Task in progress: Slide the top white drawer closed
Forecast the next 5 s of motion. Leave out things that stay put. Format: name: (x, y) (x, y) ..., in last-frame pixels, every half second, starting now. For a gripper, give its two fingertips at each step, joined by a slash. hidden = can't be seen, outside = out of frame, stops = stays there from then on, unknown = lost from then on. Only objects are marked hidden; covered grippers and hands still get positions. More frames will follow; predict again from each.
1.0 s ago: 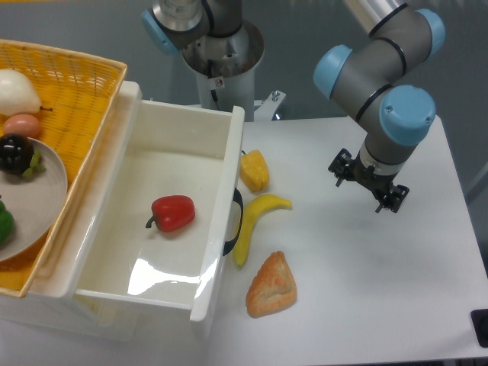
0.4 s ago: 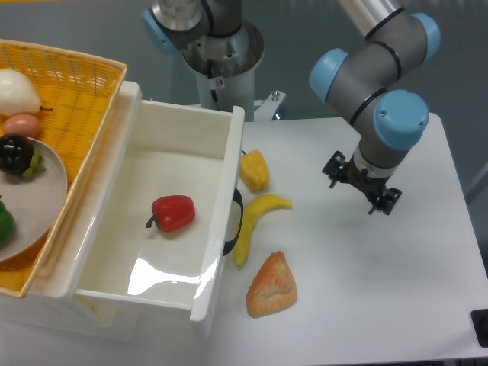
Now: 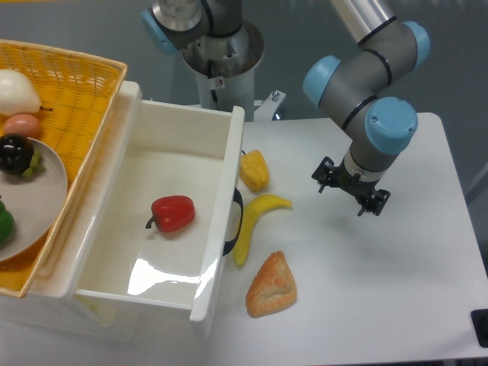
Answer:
top white drawer: (160, 209) (160, 209) (160, 209) (160, 209) (160, 209) (160, 209) (159, 209) (153, 207) (141, 204) (128, 203) (112, 203)
red bell pepper: (172, 213) (172, 213) (172, 213) (172, 213) (172, 213) (172, 213) (172, 213) (166, 211) (156, 208) (146, 207) (131, 207)
gripper: (359, 210)/(324, 189) (349, 215)/(315, 201) (325, 220)/(307, 214) (291, 231)/(280, 228) (272, 232)/(267, 231) (256, 228)/(254, 227) (244, 228)/(243, 227) (239, 223)/(237, 222) (226, 218)/(224, 217) (214, 217)/(212, 217) (201, 218)/(199, 217)

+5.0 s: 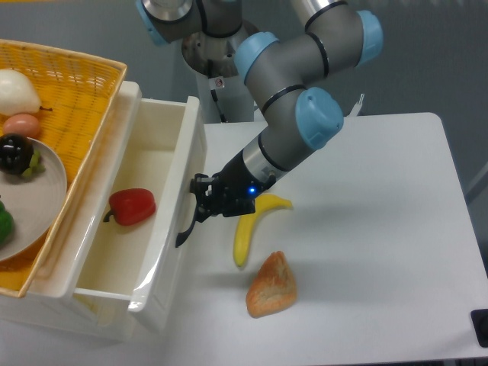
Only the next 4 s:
top white drawer: (112, 203) (97, 202) (81, 201) (67, 199) (63, 199) (59, 198) stops
red bell pepper: (131, 207) (118, 206) (104, 205) hidden hidden hidden hidden hidden hidden
gripper: (201, 218)/(199, 217) (185, 217)/(183, 217) (172, 215)/(170, 214) (159, 213)/(157, 212) (147, 212)/(145, 211) (171, 219)/(151, 211) (274, 217)/(231, 203) (341, 189)/(296, 180) (403, 183)/(361, 166)

